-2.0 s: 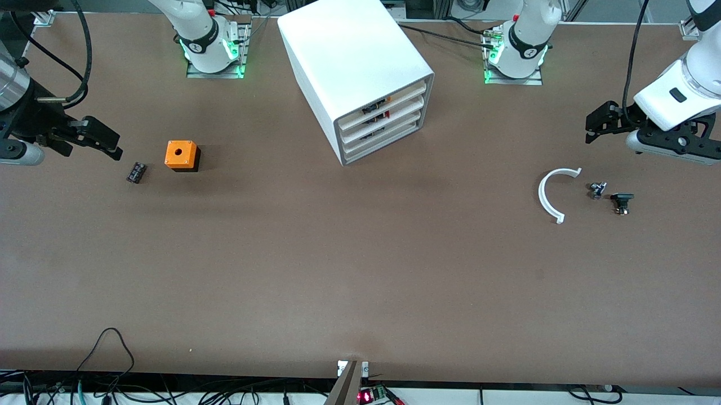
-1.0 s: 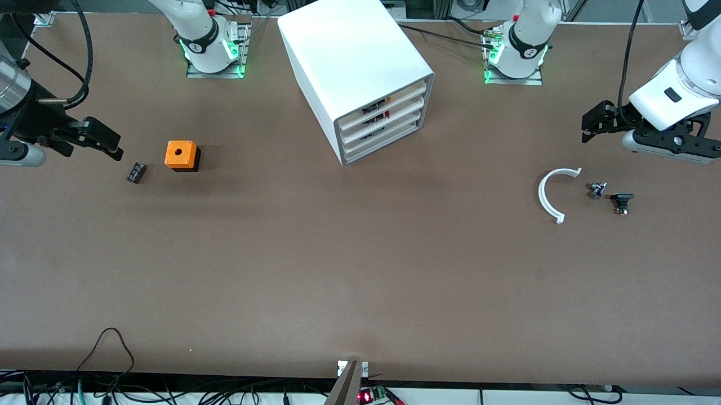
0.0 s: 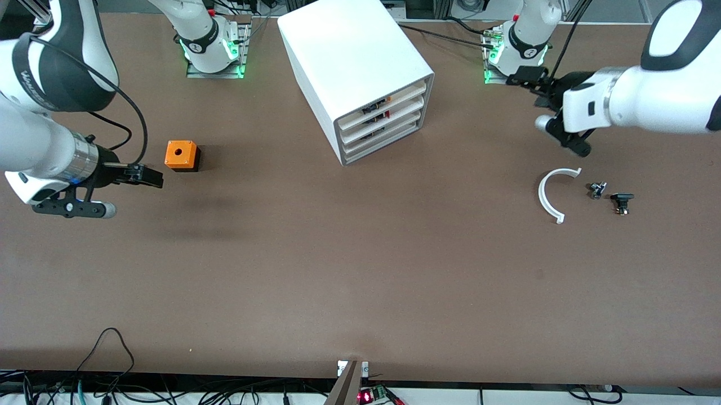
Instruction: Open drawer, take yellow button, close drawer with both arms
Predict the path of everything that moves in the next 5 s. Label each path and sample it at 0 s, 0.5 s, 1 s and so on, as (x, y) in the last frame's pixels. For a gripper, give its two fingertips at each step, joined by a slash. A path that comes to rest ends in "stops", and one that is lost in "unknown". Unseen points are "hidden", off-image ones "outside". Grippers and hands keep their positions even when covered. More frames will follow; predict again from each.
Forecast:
white drawer: (359, 64) (359, 64) (359, 64) (359, 64) (359, 64) (359, 64) (371, 82) (389, 112) (397, 123) stops
yellow button with black body: (375, 105) (375, 105) (375, 105) (375, 105) (375, 105) (375, 105) (386, 116) (403, 144) (410, 156) stops
robot's left gripper: (509, 80)/(535, 100) (463, 107)/(476, 126) (423, 101)/(434, 120) (414, 93)/(421, 110) (404, 92)/(409, 107) (399, 95)/(401, 98) (407, 101)/(408, 104) (430, 140)/(431, 143) (441, 147)/(446, 161) (468, 143)/(489, 160) (509, 167)/(545, 180)
robot's right gripper: (120, 180)/(158, 184) (134, 193)/(170, 197) (150, 186)/(187, 188) (153, 193)/(191, 193) (167, 189)/(204, 195) (199, 186)/(232, 202) (234, 185)/(264, 208) (281, 180)/(307, 206) (338, 171)/(358, 200) (375, 157)/(392, 187) (397, 141)/(414, 169)

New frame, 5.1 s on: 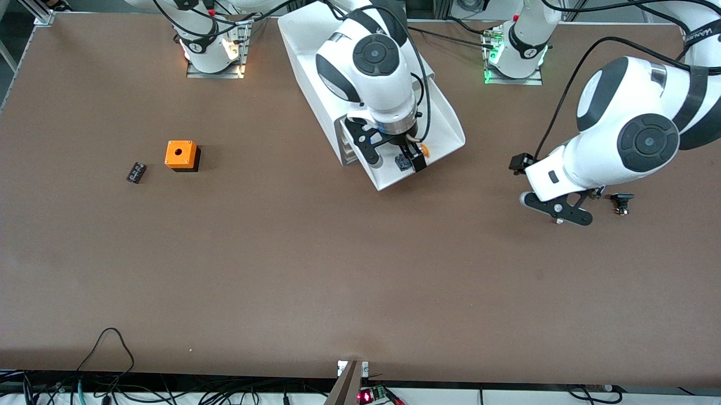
white drawer: (398, 124) (398, 124) (398, 124) (398, 124) (398, 124) (398, 124) (398, 124) (398, 124) (398, 124) (385, 108) (372, 87)
yellow button with black body: (411, 156) (411, 156) (409, 154) (401, 147) (343, 171) (275, 202) (206, 225) (168, 235) (168, 243) (181, 242) (185, 238)
robot's left gripper: (516, 171)/(553, 184) (521, 192)/(558, 202) (519, 194)/(556, 202) (519, 194)/(556, 202) (518, 194)/(555, 202) (512, 195)/(549, 200) (464, 202)/(500, 199) (432, 191)/(465, 184) (418, 179)/(449, 169) (401, 161)/(431, 150) (385, 140)/(414, 129)
robot's right gripper: (398, 139)/(416, 167) (398, 141)/(415, 166) (400, 150)/(409, 161) (394, 145)/(404, 156) (349, 174)/(362, 184) (272, 210)/(287, 216) (196, 231)/(213, 235) (163, 239)/(178, 241) (160, 247)/(175, 249) (174, 247)/(188, 248) (178, 242)/(191, 243)

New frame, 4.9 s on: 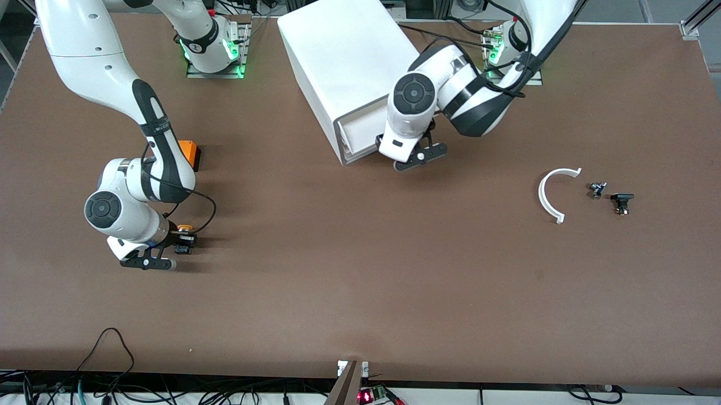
white drawer: (373, 89) (366, 78) (363, 72) (361, 67) stops
robot's left gripper: (388, 145)/(418, 133) (381, 133)/(410, 121) (378, 127)/(407, 117) (375, 123)/(405, 113) (373, 121)/(403, 111) (373, 121)/(403, 111) (396, 143)/(429, 132) (439, 157)/(477, 151) (501, 157)/(545, 161) (567, 155)/(612, 165) (588, 143)/(632, 151)
robot's right gripper: (177, 243)/(190, 245) (179, 242)/(191, 243) (168, 244)/(194, 246) (145, 241)/(178, 244) (123, 220)/(158, 223) (103, 194)/(141, 196) (97, 165)/(137, 166) (84, 155)/(126, 157) (76, 153)/(119, 155) stops

